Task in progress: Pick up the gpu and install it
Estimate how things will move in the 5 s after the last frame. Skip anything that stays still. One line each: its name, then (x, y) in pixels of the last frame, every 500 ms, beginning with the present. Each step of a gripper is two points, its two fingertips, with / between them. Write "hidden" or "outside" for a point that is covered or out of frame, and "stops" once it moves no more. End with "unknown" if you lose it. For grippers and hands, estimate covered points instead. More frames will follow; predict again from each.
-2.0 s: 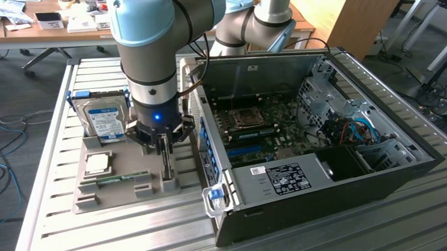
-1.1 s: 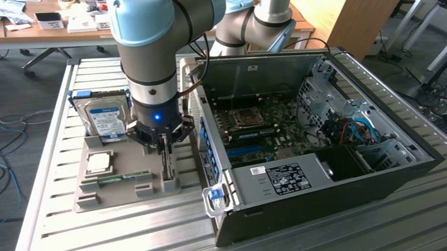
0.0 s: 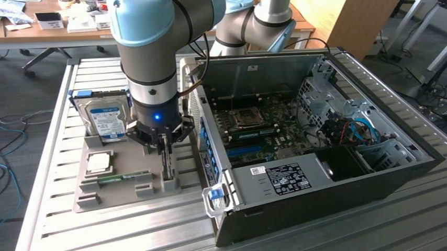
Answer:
graphics card: (166, 158) (166, 158) (166, 157) (166, 157) (166, 155) (166, 154) (165, 153) (165, 152) (164, 148) (164, 143) (163, 139)
gripper: (169, 151)/(161, 152) (169, 151)/(161, 152) (169, 151)/(161, 152) (169, 151)/(161, 152) (169, 149)/(161, 150) (169, 148)/(161, 149) (169, 147)/(161, 149) (168, 146)/(160, 147) (168, 142)/(160, 143) (168, 138)/(159, 139) (167, 133)/(158, 134)

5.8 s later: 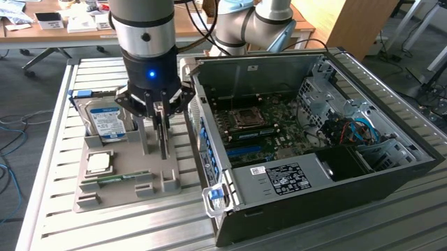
graphics card: (162, 132) (161, 127) (161, 121) (160, 116) (159, 111) (159, 106) (158, 100) (157, 96) (157, 92) stops
gripper: (166, 126)/(157, 127) (166, 122)/(157, 123) (165, 118)/(156, 119) (165, 113)/(155, 114) (164, 108)/(155, 109) (164, 103)/(154, 104) (163, 98)/(153, 98) (163, 94)/(153, 95) (162, 90)/(152, 91) stops

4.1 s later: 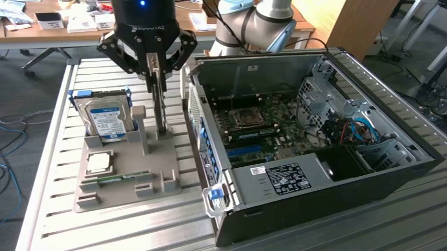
graphics card: (156, 91) (156, 90) (159, 90) (162, 89) (165, 89) (166, 89) (166, 89) (169, 88) (173, 88) (177, 87) (182, 86)
gripper: (162, 90)/(152, 90) (162, 87)/(152, 88) (162, 87)/(152, 88) (167, 87)/(156, 88) (170, 86)/(160, 87) (170, 86)/(160, 87) (171, 86)/(160, 87) (173, 86)/(163, 87) (176, 86)/(166, 87) (180, 85)/(170, 86) (185, 85)/(175, 86)

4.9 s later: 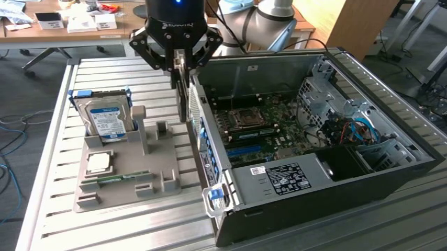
graphics card: (181, 86) (187, 86) (193, 85) (200, 85) (206, 84) (212, 84) (217, 83) (223, 83) (228, 82) (232, 82) (237, 82)
gripper: (184, 85)/(174, 86) (190, 84)/(180, 85) (196, 84)/(186, 84) (201, 83)/(192, 84) (207, 82)/(198, 83) (213, 81)/(203, 82) (218, 81)/(209, 81) (223, 80)/(214, 81) (228, 80)/(219, 80) (233, 79)/(224, 80) (237, 79)/(228, 80)

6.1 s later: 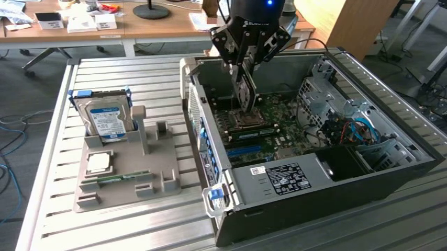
graphics card: (246, 81) (248, 81) (250, 80) (253, 80) (255, 80) (258, 80) (260, 80) (263, 80) (267, 79) (271, 78) (275, 78)
gripper: (245, 78)/(237, 79) (249, 78)/(240, 78) (252, 77)/(244, 78) (253, 77)/(245, 78) (254, 77)/(245, 78) (255, 77)/(246, 78) (258, 77)/(250, 77) (262, 76)/(253, 77) (266, 76)/(258, 77) (271, 76)/(263, 76) (274, 75)/(266, 76)

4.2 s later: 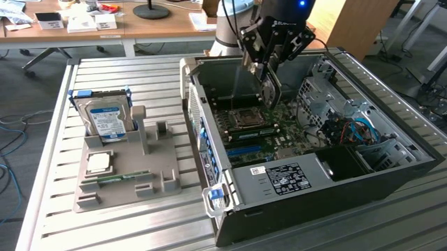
graphics card: (269, 79) (273, 78) (275, 78) (275, 78) (278, 78) (281, 78) (284, 78) (287, 77) (289, 77) (291, 77) (294, 77)
gripper: (268, 76)/(260, 76) (273, 75)/(265, 76) (274, 75)/(266, 76) (274, 75)/(266, 76) (276, 75)/(268, 76) (279, 75)/(271, 75) (283, 74)/(275, 75) (286, 74)/(278, 75) (288, 74)/(281, 74) (291, 74)/(283, 74) (293, 73)/(285, 74)

